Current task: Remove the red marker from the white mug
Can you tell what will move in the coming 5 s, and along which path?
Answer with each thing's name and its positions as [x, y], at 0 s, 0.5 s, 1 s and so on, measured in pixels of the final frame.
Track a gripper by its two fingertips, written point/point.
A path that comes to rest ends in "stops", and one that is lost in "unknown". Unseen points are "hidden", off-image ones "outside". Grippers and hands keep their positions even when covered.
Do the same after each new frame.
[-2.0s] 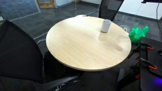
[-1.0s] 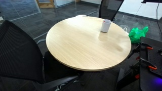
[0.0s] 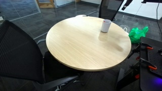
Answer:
gripper: [124, 6]/[123, 9] [122, 8]/[121, 11] [121, 9]/[120, 13] [118, 13]/[116, 16] [114, 16]/[113, 18] [110, 18]/[109, 20] [108, 20]/[107, 22] [107, 21]/[106, 23] [105, 22]/[105, 24] [104, 23]/[104, 24] [103, 23]/[103, 24]

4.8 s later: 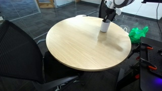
red marker: [104, 26] [106, 23] [108, 19] [109, 16] [108, 11] [107, 10] [106, 11] [105, 14] [103, 18] [101, 24] [99, 30]
gripper: [104, 23]/[103, 24] [103, 22]/[103, 23] [106, 20]/[106, 20] [109, 12]/[109, 13] [107, 5]/[107, 6] [106, 4]/[106, 5] [105, 6]/[104, 7] [103, 7]/[103, 9] [100, 14]/[100, 15] [97, 20]/[97, 21] [95, 27]/[95, 28]

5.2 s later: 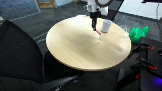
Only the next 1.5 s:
red marker: [98, 32] [97, 36] [96, 37] [96, 37]
gripper: [95, 29]/[95, 30] [94, 33]/[94, 34] [94, 32]/[93, 35] [93, 28]/[92, 33]

